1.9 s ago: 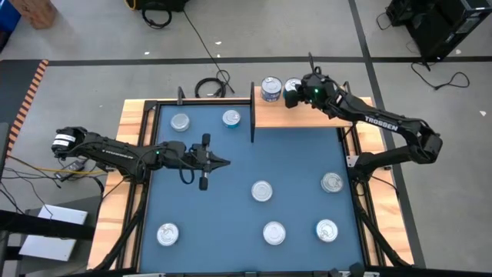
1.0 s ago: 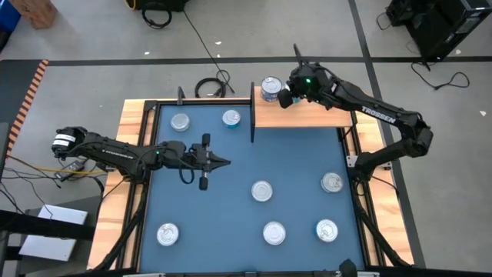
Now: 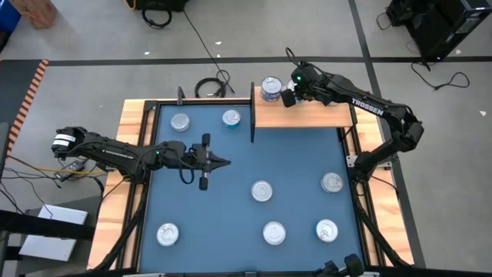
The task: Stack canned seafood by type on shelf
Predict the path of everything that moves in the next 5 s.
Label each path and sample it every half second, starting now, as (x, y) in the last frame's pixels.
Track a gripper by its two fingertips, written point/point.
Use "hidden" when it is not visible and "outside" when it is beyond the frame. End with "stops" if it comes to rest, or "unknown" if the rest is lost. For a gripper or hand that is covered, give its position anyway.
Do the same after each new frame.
robot's right gripper: (297, 90)/(297, 90) (306, 84)/(306, 84) (328, 96)/(328, 96) (325, 99)/(325, 99) (323, 96)/(323, 96) (307, 101)/(307, 100) (291, 123)/(291, 123) (284, 147)/(284, 147) (284, 156)/(284, 155) (283, 152)/(283, 151) (281, 162)/(281, 161)

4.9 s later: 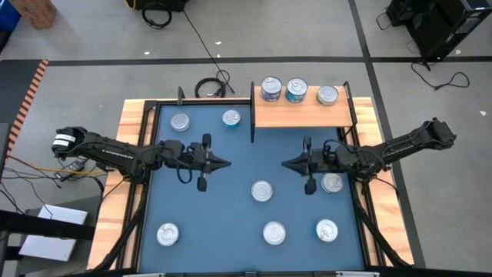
robot's left gripper: (231, 164)/(231, 164) (230, 165)/(230, 165) (217, 173)/(217, 173) (206, 196)/(206, 196) (205, 196)/(205, 196) (205, 197)/(205, 197) (206, 200)/(206, 200) (198, 213)/(198, 213) (187, 224)/(187, 224) (186, 225)/(186, 225) (203, 219)/(203, 219)
robot's right gripper: (282, 163)/(282, 163) (277, 167)/(277, 167) (277, 168)/(277, 167) (277, 168)/(277, 167) (277, 164)/(277, 163) (277, 164)/(277, 164) (277, 162)/(277, 162) (277, 165)/(277, 165) (294, 196)/(294, 196) (292, 194)/(292, 193) (289, 187)/(289, 187)

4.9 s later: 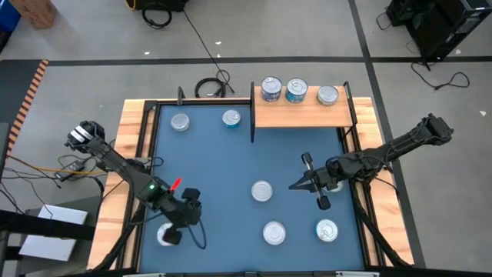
short silver can: (262, 191) (262, 191) (262, 191) (262, 191) (263, 188) (262, 186) (257, 186) (253, 187) stops
robot's left gripper: (196, 224)/(196, 224) (228, 203)/(228, 203) (245, 205)/(244, 205) (254, 199)/(251, 203) (255, 196)/(252, 199) (256, 191)/(256, 191) (253, 189)/(253, 189) (251, 192)/(251, 192) (251, 193)/(251, 193) (252, 191)/(252, 191) (254, 189)/(254, 189)
robot's right gripper: (289, 188)/(289, 188) (289, 187)/(288, 187) (289, 187)/(288, 187) (288, 188)/(288, 187) (288, 188)/(288, 187) (288, 186)/(288, 186) (288, 186)/(288, 185) (278, 191)/(277, 189) (263, 197)/(263, 191) (255, 199)/(256, 187) (254, 195)/(255, 184)

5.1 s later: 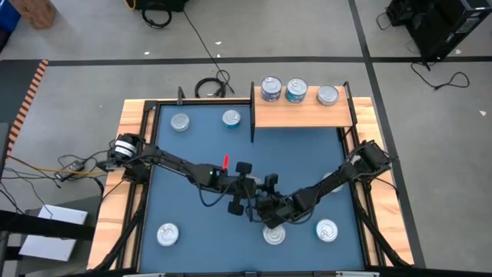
short silver can: (253, 185) (253, 185) (254, 184) (264, 169) (291, 133) (317, 98) (327, 95) (328, 93) (329, 93) (329, 93) hidden
robot's left gripper: (254, 190)/(254, 190) (254, 193)/(253, 194) (248, 188)/(247, 192) (237, 177)/(237, 181) (236, 163)/(236, 167) stops
robot's right gripper: (255, 194)/(255, 185) (255, 195)/(255, 189) (257, 194)/(257, 188) (262, 184)/(262, 179) (287, 140)/(289, 134) (318, 109)/(320, 103) (326, 106)/(328, 100) (326, 101)/(328, 95) (328, 100)/(330, 94) (327, 101)/(331, 92) (324, 100)/(330, 89)

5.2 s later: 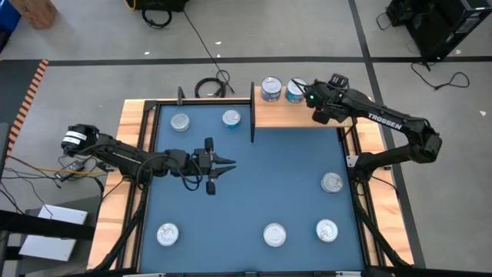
silver pull-tab can: (331, 182) (331, 182) (331, 182) (331, 182) (331, 182) (331, 182) hidden (331, 182) (331, 182) (331, 181) (309, 182)
robot's left gripper: (236, 163)/(236, 166) (236, 163)/(236, 167) (236, 163)/(236, 167) (236, 164)/(236, 168) (236, 165)/(236, 168) (236, 165)/(236, 169) (235, 177)/(235, 178) stops
robot's right gripper: (324, 99)/(329, 88) (323, 98)/(331, 87) (319, 100)/(327, 89) (312, 104)/(317, 96) (308, 111)/(309, 109) (301, 150)/(301, 150) (310, 186)/(310, 185) (325, 190)/(329, 188) (321, 191)/(327, 187) (323, 187)/(325, 185) (311, 189)/(311, 189)

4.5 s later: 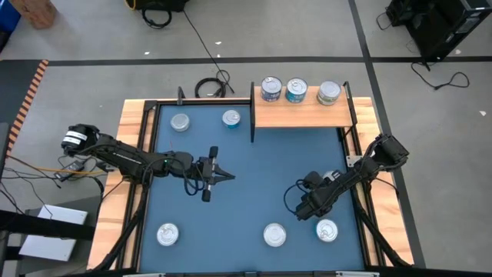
silver pull-tab can: (331, 181) (309, 182) (287, 182) (264, 183) (264, 185) (261, 185) (258, 186) (255, 188) (253, 187) stops
robot's left gripper: (235, 178)/(235, 178) (235, 178)/(235, 178) (235, 178)/(235, 178) (241, 185)/(241, 185) (241, 180)/(241, 180) (240, 183)/(239, 186) (243, 182)/(241, 193) stops
robot's right gripper: (323, 187)/(325, 185) (311, 189)/(311, 189) (290, 191)/(290, 191) (265, 191)/(265, 191) (265, 192)/(265, 192) (263, 189)/(263, 189) (261, 192)/(261, 192) (259, 193)/(259, 193) (257, 192)/(257, 192) stops

